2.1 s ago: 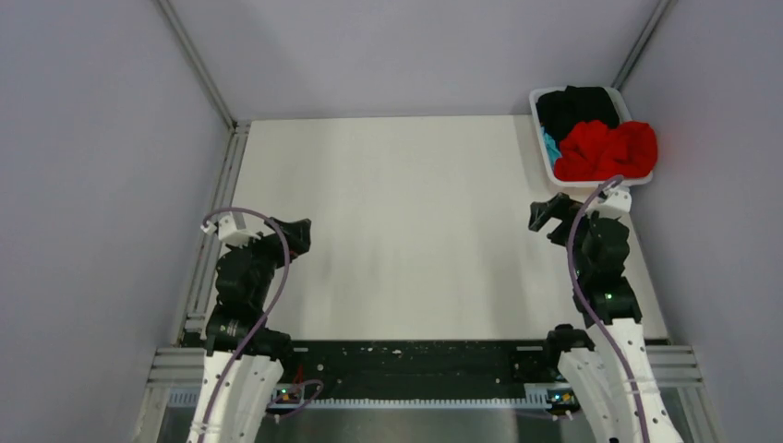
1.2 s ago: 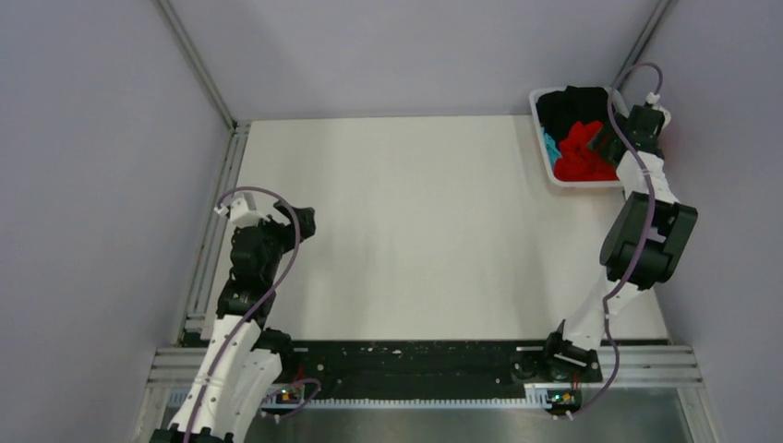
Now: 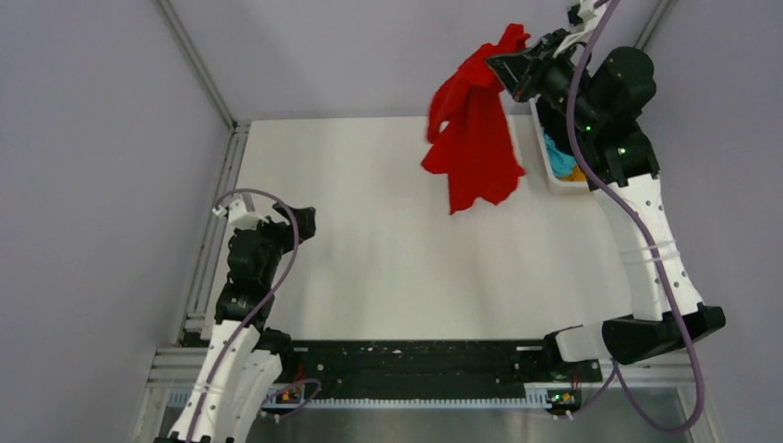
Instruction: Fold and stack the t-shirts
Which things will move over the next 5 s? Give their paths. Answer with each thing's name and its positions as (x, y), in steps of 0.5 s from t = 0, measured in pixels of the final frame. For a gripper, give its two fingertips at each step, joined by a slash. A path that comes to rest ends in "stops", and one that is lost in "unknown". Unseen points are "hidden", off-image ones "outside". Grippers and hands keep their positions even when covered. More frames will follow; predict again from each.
red t-shirt: (475, 127) (391, 191) (400, 234) (403, 233) (403, 233) (404, 233) (411, 202) (418, 219) stops
robot's left gripper: (284, 222)/(311, 207) (283, 232)/(308, 215) (287, 259)/(310, 235) (290, 257)/(313, 233) (302, 242)/(319, 223) (327, 226)/(327, 226) (316, 199)/(316, 199) (317, 215)/(317, 215) (313, 227)/(313, 227) stops
robot's right gripper: (489, 57)/(489, 57) (460, 155)/(471, 156) (475, 213)/(509, 217) (400, 238)/(428, 223) (386, 204)/(412, 192) (398, 204)/(398, 204) (435, 166)/(435, 166) (432, 216)/(432, 216) (419, 228)/(429, 225) (422, 218)/(432, 216) (427, 212)/(427, 212)

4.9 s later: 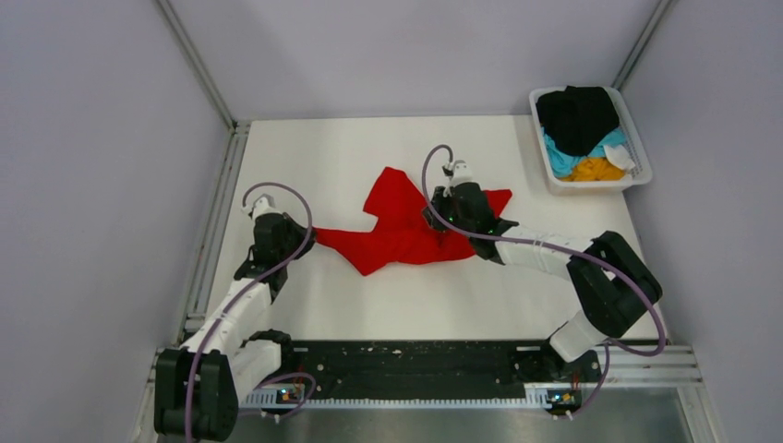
red t-shirt: (417, 225) (412, 219) (429, 204) (433, 261) (424, 217) (422, 205) (422, 203) (422, 204) (422, 210) (422, 210) (419, 202)
robot's left gripper: (312, 232)/(312, 232) (290, 198)/(290, 198) (173, 183)/(173, 183) (211, 143)/(211, 143) (276, 174)/(302, 155) (284, 219)/(310, 198) (298, 231)/(315, 216) (318, 225)/(318, 225) (311, 252)/(311, 252) (310, 253)/(310, 253) (310, 240)/(310, 240)
robot's right gripper: (425, 211)/(426, 211) (463, 171)/(463, 171) (629, 117)/(629, 117) (591, 110)/(591, 110) (497, 161)/(527, 165) (473, 205)/(504, 211) (468, 229)/(498, 234) (469, 238)/(499, 243) (452, 301)/(480, 297) (469, 318)/(480, 317) (481, 271)/(481, 271)

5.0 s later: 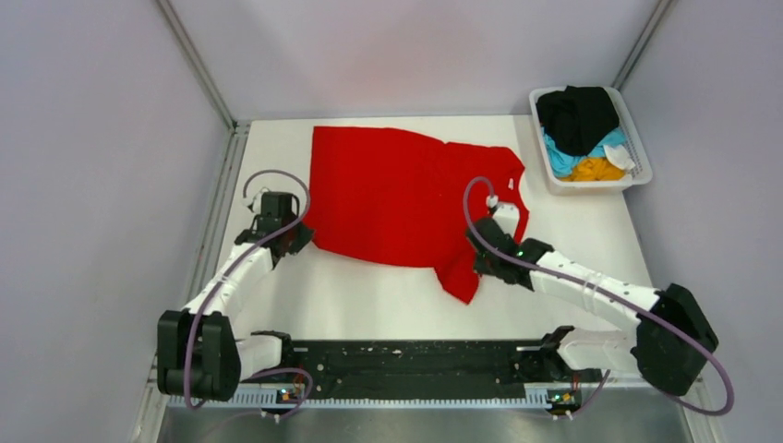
red t-shirt: (418, 202) (411, 175) (445, 199) (412, 256) (406, 279) (406, 279) (406, 277) (408, 262) stops
robot's left gripper: (310, 235)/(310, 235) (276, 148)/(276, 148) (236, 139)/(236, 139) (279, 139)/(279, 139) (292, 186)/(316, 165) (327, 208)/(351, 190) (327, 218)/(352, 201) (313, 221)/(339, 203) (321, 225)/(346, 207) stops
robot's right gripper: (482, 260)/(482, 260) (533, 141)/(533, 141) (705, 83)/(705, 83) (565, 79)/(565, 79) (474, 153)/(499, 155) (453, 177)/(485, 182) (436, 167)/(463, 173) (431, 141)/(460, 136) (496, 227)/(525, 236) (504, 263)/(515, 266) (508, 266)/(508, 266)

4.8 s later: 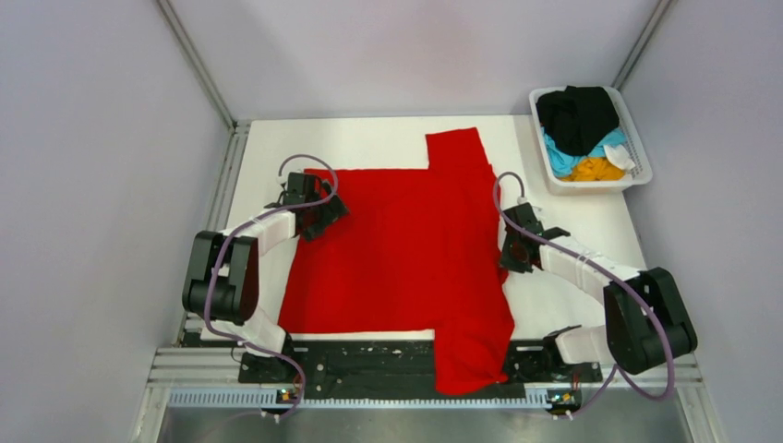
red t-shirt: (409, 258) (413, 256) (413, 259) (412, 259) (423, 246) (432, 226) stops
robot's left gripper: (322, 231)/(347, 212) (317, 230)/(342, 211) (316, 231)/(341, 211) (327, 197)/(352, 180) (335, 188)/(357, 169) (345, 159)/(363, 137) (313, 183)/(336, 160) (300, 291)/(323, 269) (324, 272)/(326, 271) (322, 278)/(322, 278) (317, 282)/(317, 282)
robot's right gripper: (506, 266)/(507, 267) (545, 262)/(545, 262) (542, 252)/(572, 267) (475, 190)/(502, 199) (472, 161)/(496, 171) (483, 135)/(506, 146) (484, 157)/(516, 163) (482, 222)/(515, 226) (495, 227)/(529, 235) (466, 290)/(497, 285) (483, 348)/(505, 342)

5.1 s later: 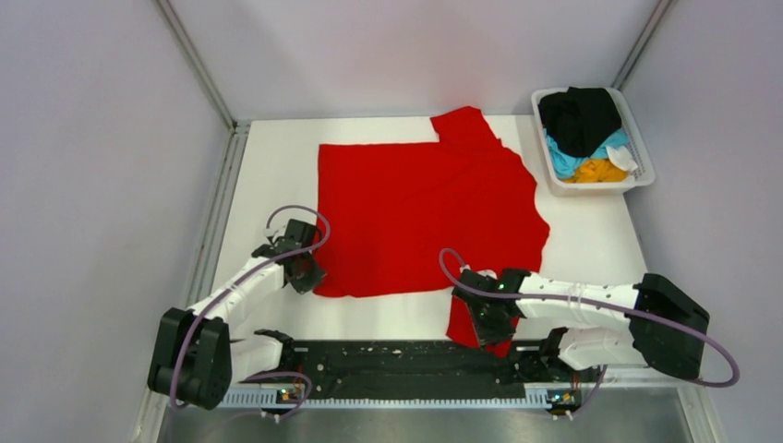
red t-shirt: (433, 226) (433, 217) (431, 206) (431, 198) (429, 191) (429, 191) (430, 206) (432, 234) (429, 247) stops
robot's left gripper: (317, 283)/(317, 283) (321, 279)/(321, 279) (325, 251)/(325, 251) (321, 228)/(321, 228) (319, 215)/(319, 215) (307, 199)/(329, 175) (342, 218)/(366, 198) (338, 251)/(362, 232) (330, 286)/(354, 265) (303, 240)/(328, 217) (297, 207)/(318, 188)
robot's right gripper: (486, 345)/(493, 344) (493, 299)/(493, 299) (494, 221)/(494, 221) (494, 190)/(494, 190) (490, 162)/(490, 162) (475, 159)/(508, 159) (464, 208)/(494, 212) (466, 258)/(495, 268) (480, 275)/(511, 286) (474, 216)/(506, 225) (461, 159)/(490, 166)

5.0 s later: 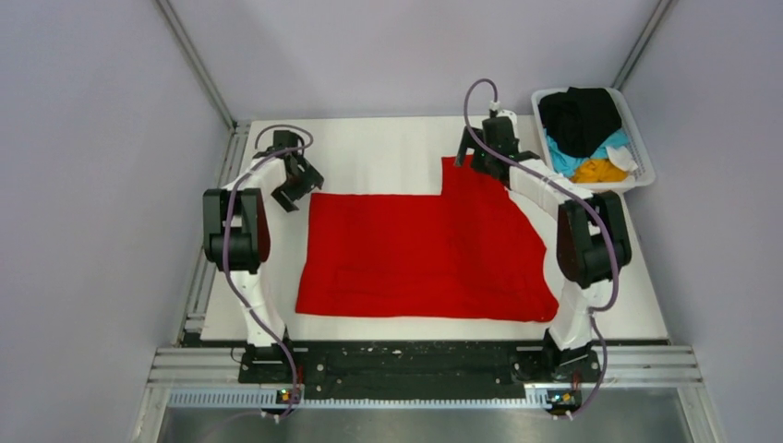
robot's left gripper: (297, 207)/(318, 188) (309, 204)/(325, 191) (319, 202)/(319, 202) (318, 208)/(318, 208) (315, 202)/(315, 202) (314, 191)/(314, 191) (322, 204)/(322, 204) (321, 226)/(321, 226) (314, 242)/(314, 242) (283, 257)/(308, 234) (333, 247)/(359, 230)
robot's right gripper: (461, 159)/(490, 166) (460, 162)/(487, 169) (457, 152)/(482, 159) (467, 156)/(478, 158) (468, 153)/(468, 153) (455, 133)/(455, 133) (468, 161)/(468, 161) (479, 192)/(479, 192) (497, 224)/(497, 224) (480, 263)/(512, 264) (455, 238)/(488, 241)

